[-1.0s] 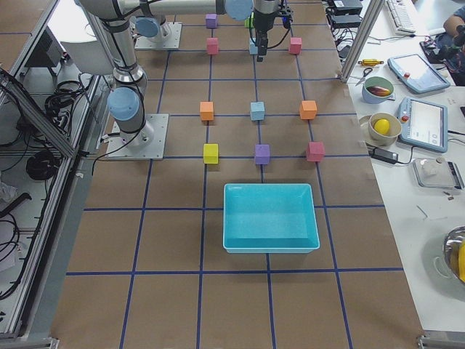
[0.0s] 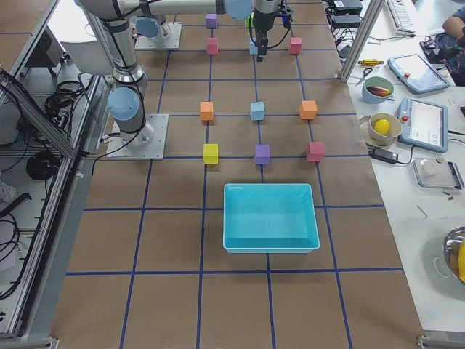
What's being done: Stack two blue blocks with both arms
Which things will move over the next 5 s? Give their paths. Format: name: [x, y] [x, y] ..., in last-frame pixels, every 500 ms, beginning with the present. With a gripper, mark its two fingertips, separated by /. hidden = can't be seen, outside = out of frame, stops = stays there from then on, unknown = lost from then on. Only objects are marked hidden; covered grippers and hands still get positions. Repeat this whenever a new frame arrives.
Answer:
light blue block: [257, 111] [257, 111] [257, 111] [257, 110] [258, 105] [259, 100] [258, 87] [255, 75] stops
left gripper: [260, 39]/[260, 33] [260, 39]/[260, 33] [260, 39]/[260, 33] [260, 39]/[260, 34] [260, 40]/[260, 34] [261, 41]/[261, 35] [260, 44]/[260, 37] [258, 47]/[258, 41] [257, 49]/[257, 43] [258, 50]/[258, 45] [258, 53]/[258, 48]
right gripper: [260, 61]/[260, 54] [263, 71]/[263, 64] [267, 82]/[267, 73] [269, 91]/[269, 83] [266, 96]/[266, 88] [263, 102]/[263, 94] [261, 92]/[260, 85] [258, 79]/[258, 72] [257, 78]/[257, 71] [259, 66]/[259, 59] [261, 55]/[261, 48]

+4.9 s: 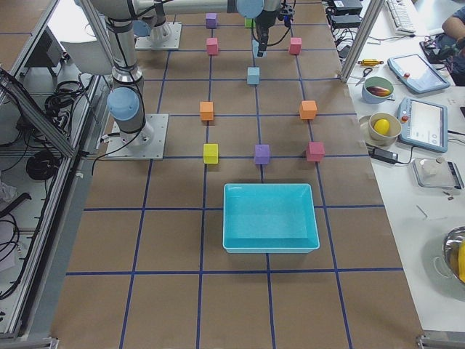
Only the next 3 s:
light blue block: [258, 48] [254, 60] [254, 63] stops
left gripper: [259, 52]/[259, 46] [257, 61]/[256, 56] [258, 62]/[257, 55] [259, 61]/[258, 54] [261, 53]/[260, 46] [265, 44]/[264, 38] [267, 39]/[267, 33]
right gripper: [261, 56]/[261, 49] [263, 49]/[263, 43] [265, 49]/[265, 43] [267, 50]/[267, 43] stops

